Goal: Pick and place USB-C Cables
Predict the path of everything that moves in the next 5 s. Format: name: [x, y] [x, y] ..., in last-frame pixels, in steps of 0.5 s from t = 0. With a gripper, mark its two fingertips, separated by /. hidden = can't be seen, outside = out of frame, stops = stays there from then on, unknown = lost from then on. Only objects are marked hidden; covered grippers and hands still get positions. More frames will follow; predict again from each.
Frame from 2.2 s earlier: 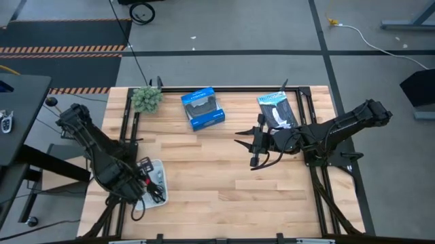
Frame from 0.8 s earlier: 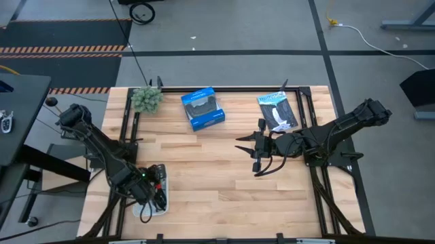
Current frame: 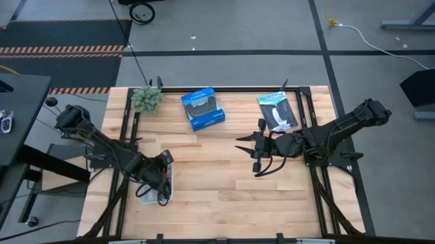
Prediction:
robot's left gripper: [164, 163]/[160, 165] [164, 166]/[161, 168] [166, 171]/[164, 173] [170, 177]/[165, 181] [168, 178]/[162, 181] [166, 178]/[163, 179] [164, 179]/[161, 181] [161, 186]/[158, 187] [162, 187]/[158, 188] [164, 180]/[159, 182] [165, 176]/[156, 182]

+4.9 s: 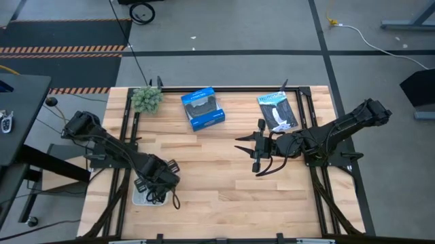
robot's left gripper: [166, 177]/[157, 182] [159, 169]/[152, 174] [155, 166]/[152, 168] [157, 169]/[155, 170] [158, 174]/[155, 176] [159, 171]/[159, 171] [161, 171]/[160, 171] [166, 167]/[166, 167] [171, 147]/[171, 147] [172, 147]/[172, 147] [168, 145]/[168, 145]
robot's right gripper: [234, 146]/[235, 140] [234, 146]/[235, 140] [234, 146]/[235, 140] [234, 146]/[235, 140] [234, 146]/[235, 140] [234, 146]/[235, 140] [234, 146]/[235, 140] [235, 150]/[236, 143] [239, 147]/[239, 142] [250, 143]/[251, 138] [258, 141]/[258, 136]

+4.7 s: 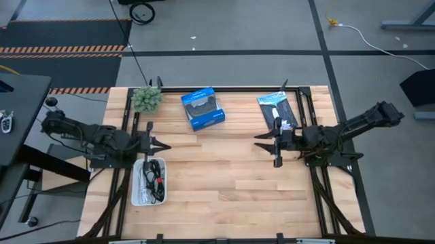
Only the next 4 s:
robot's left gripper: [171, 147]/[171, 147] [167, 144]/[167, 144] [169, 140]/[169, 140] [165, 135]/[165, 135] stops
robot's right gripper: [253, 143]/[254, 137] [261, 141]/[261, 136] stops

